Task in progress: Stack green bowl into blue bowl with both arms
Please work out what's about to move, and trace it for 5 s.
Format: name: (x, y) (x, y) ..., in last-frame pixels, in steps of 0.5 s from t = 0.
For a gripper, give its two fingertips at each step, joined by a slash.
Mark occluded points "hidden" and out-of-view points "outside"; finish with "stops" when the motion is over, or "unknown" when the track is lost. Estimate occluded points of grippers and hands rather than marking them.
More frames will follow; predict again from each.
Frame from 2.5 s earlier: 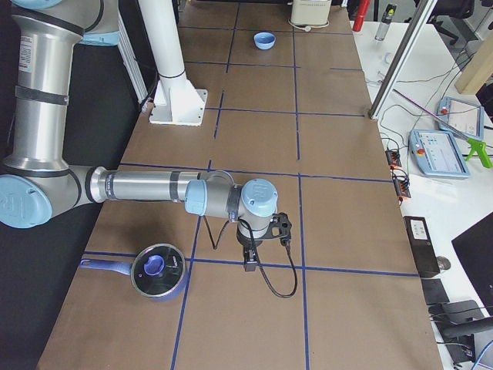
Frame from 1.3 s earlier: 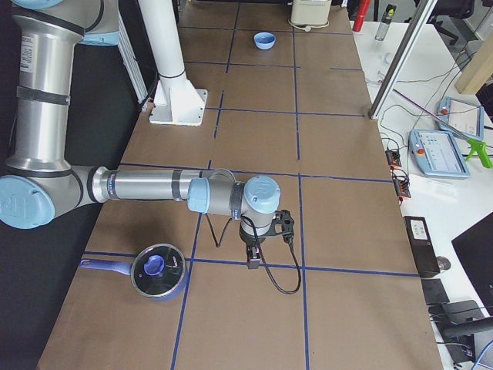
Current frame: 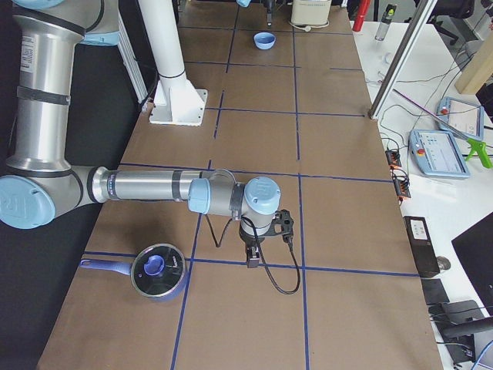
blue bowl: (264, 41) (264, 41) (267, 43) (276, 48) (281, 58) (278, 76) (275, 94) (273, 106) stops
left gripper: (252, 267)/(253, 263) (252, 267)/(253, 263) (252, 267)/(253, 263) (252, 267)/(253, 263) (252, 268)/(253, 263) (252, 268)/(253, 264) (252, 269)/(253, 264) (255, 266)/(255, 262) (263, 258)/(264, 253) (266, 250)/(266, 244) (265, 243)/(266, 234)
right gripper: (269, 27)/(269, 24) (267, 34)/(267, 31) (268, 40)/(268, 37) (276, 45)/(276, 43) (280, 55)/(280, 53) (277, 72)/(276, 69) (273, 89)/(273, 86) (272, 90)/(272, 87) (276, 57)/(276, 54) outside outside

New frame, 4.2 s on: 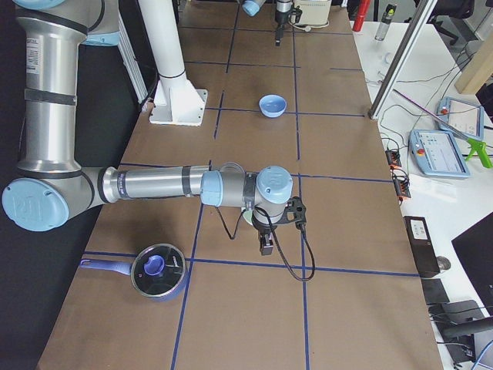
green bowl: (259, 213) (259, 213) (259, 213) (259, 213) (258, 210) (262, 194) (278, 152) (278, 123) (274, 96) (274, 98) (273, 101)
left gripper: (266, 255)/(267, 251) (265, 248)/(266, 241) (265, 240)/(266, 231) (260, 236)/(261, 226) (253, 234)/(255, 224) (255, 218)/(257, 210) (270, 171)/(272, 164) (269, 138)/(271, 133) (266, 107)/(268, 103) stops

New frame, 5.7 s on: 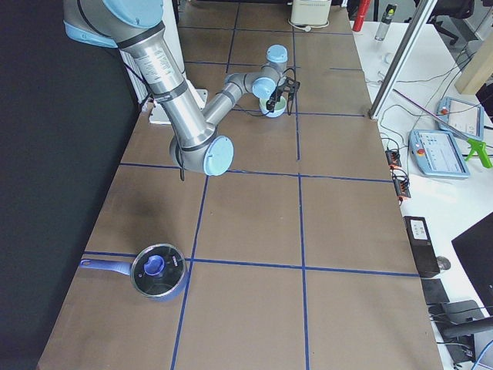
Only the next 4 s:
left gripper: (270, 111)/(273, 106) (271, 165)/(273, 159) (272, 218)/(274, 213) (270, 248)/(272, 243) (264, 254)/(266, 249) stops

